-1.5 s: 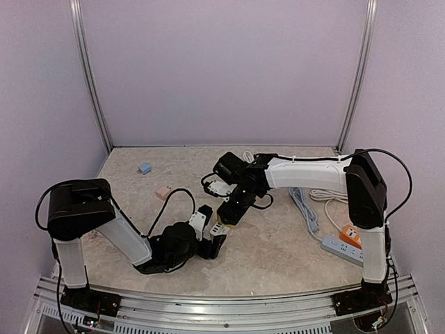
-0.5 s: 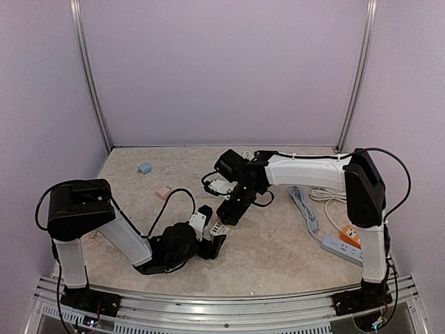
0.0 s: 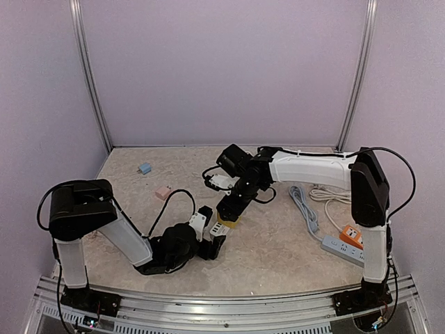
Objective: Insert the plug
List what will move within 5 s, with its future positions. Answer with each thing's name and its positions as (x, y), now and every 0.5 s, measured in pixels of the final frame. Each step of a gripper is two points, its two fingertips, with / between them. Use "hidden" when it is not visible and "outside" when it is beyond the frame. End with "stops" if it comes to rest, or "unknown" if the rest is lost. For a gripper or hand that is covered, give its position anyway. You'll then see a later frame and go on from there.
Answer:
robot's left gripper: (205, 227)/(225, 238) (205, 227)/(225, 238) (205, 227)/(225, 238) (204, 227)/(225, 238) (204, 226)/(225, 237) (204, 226)/(225, 237) (203, 226)/(225, 237) (206, 224)/(225, 234) (206, 224)/(227, 235) (193, 221)/(216, 232) (180, 219)/(206, 227)
robot's right gripper: (223, 218)/(236, 203) (223, 214)/(233, 204) (223, 217)/(233, 205) (222, 218)/(232, 206) (221, 217)/(231, 205) (221, 217)/(231, 205) (224, 225)/(238, 208) (243, 197)/(262, 182) (256, 179)/(276, 174) (243, 182)/(259, 180) (242, 184)/(256, 182)

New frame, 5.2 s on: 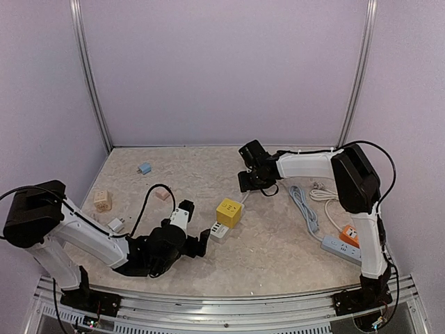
yellow cube adapter: (229, 213) (229, 213) (229, 212) (225, 209) (217, 193) (211, 180) (204, 172) (203, 169) stops
white power strip: (227, 222) (227, 222) (226, 219) (224, 216) (216, 200) (211, 189) (207, 180) (205, 178) stops
small pink charger: (163, 193) (163, 193) (163, 193) (163, 193) (163, 193) hidden hidden (163, 193) (163, 193) (161, 197) (160, 201)
robot's left gripper: (183, 221)/(210, 231) (202, 228)/(227, 242) (204, 223)/(224, 234) (208, 223)/(221, 230) (202, 208)/(213, 214) (193, 192)/(206, 197) (183, 182)/(198, 186) (177, 183)/(193, 186) (171, 175)/(187, 176) (181, 185)/(200, 185) (197, 183)/(216, 184)
robot's right gripper: (243, 185)/(257, 183) (248, 183)/(263, 181) (255, 186)/(272, 183) (274, 169)/(293, 167) (279, 169)/(298, 168) (280, 171)/(299, 169) (279, 171)/(298, 170) (279, 171)/(298, 169) (279, 171)/(298, 170) (279, 169)/(297, 169) (281, 168)/(300, 167)

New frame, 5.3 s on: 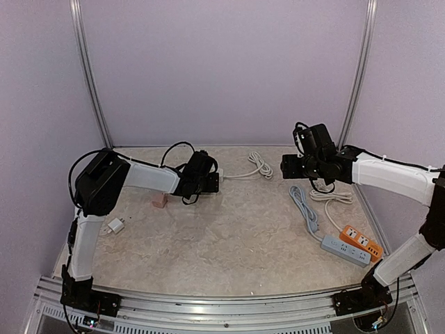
blue power strip: (346, 250) (346, 250) (346, 250) (346, 250) (346, 250) (346, 250) (346, 250) (344, 250) (335, 250) (309, 248) (291, 244)
robot's left gripper: (197, 181)/(215, 182) (194, 180)/(212, 180) (197, 179)/(215, 180) (197, 177)/(215, 176) (195, 176)/(213, 172) (192, 179)/(211, 176) (186, 199)/(212, 197) (173, 205)/(201, 205) (166, 199)/(194, 197) (162, 196)/(191, 194) (147, 198)/(176, 192)
robot's right gripper: (282, 166)/(301, 166) (281, 167)/(300, 166) (281, 167)/(300, 166) (280, 164)/(300, 164) (281, 166)/(300, 166) (286, 182)/(306, 182) (297, 205)/(317, 205) (295, 207)/(311, 207) (289, 205)/(292, 205) (247, 210)/(249, 209) (212, 211)/(215, 208)

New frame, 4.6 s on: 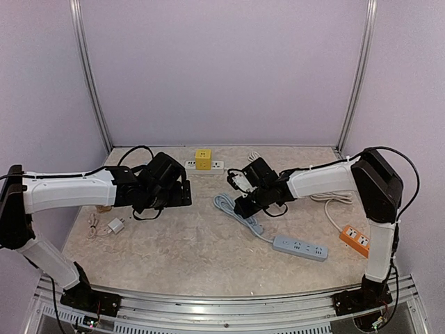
blue power strip: (300, 248) (287, 243) (281, 240) (281, 240) (281, 240) (281, 240) (281, 240) (280, 239) (279, 239) (277, 237) (270, 231)
robot's left gripper: (159, 196)/(188, 193) (146, 200)/(174, 193) (147, 201)/(175, 195) (173, 186)/(202, 185) (205, 193)/(231, 203) (216, 198)/(229, 222) (220, 194)/(221, 220) (221, 213)/(217, 229) (220, 214)/(218, 225) (216, 213)/(215, 221) (208, 207)/(208, 215)
robot's right gripper: (236, 211)/(238, 210) (208, 213)/(215, 208) (228, 218)/(241, 207) (272, 225)/(290, 219) (291, 234)/(310, 234) (289, 241)/(309, 241) (290, 242)/(309, 242) (288, 242)/(307, 242) (282, 242)/(302, 241) (270, 254)/(290, 251) (265, 247)/(286, 243)

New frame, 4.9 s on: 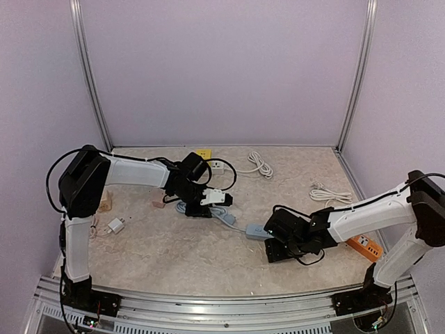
blue power strip: (273, 234) (261, 217) (252, 204) stops
robot's left gripper: (210, 209)/(209, 217) (198, 197)/(198, 205) (192, 186)/(192, 198) (190, 182)/(193, 206) (183, 169)/(194, 192) (148, 172)/(171, 178) (98, 166)/(120, 155) (89, 183)/(110, 171) (91, 193)/(111, 183) (95, 199)/(115, 190) (103, 198)/(115, 193)
robot's right gripper: (267, 251)/(287, 247) (260, 227)/(279, 224) (247, 214)/(266, 211) (262, 205)/(282, 202) (278, 199)/(300, 197) (276, 204)/(297, 201) stops

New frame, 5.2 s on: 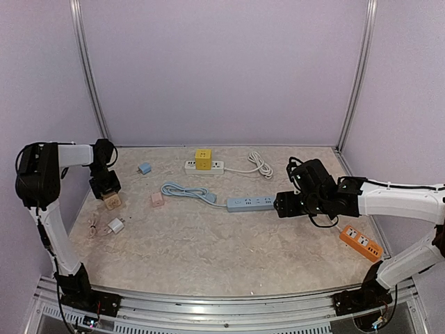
beige cube adapter: (111, 199) (125, 176) (159, 156) (190, 158) (214, 168) (230, 185) (237, 187) (242, 188) (244, 182) (247, 187) (249, 191)
robot's left gripper: (104, 198)/(116, 192) (119, 172)/(132, 165) (154, 148)/(168, 144) (186, 151)/(195, 150) (219, 155)/(219, 160) (237, 172)/(236, 179) (244, 173)/(241, 182) (248, 177)/(249, 182) (248, 175)/(250, 171) (251, 187)/(253, 181) (254, 186)/(257, 179)
robot's right gripper: (275, 204)/(296, 201) (273, 204)/(294, 201) (272, 203)/(292, 201) (267, 195)/(285, 192) (258, 191)/(270, 184) (249, 199)/(256, 185) (243, 206)/(247, 191) (243, 211)/(253, 188) (251, 213)/(267, 182) (250, 207)/(268, 175) (246, 204)/(258, 183)

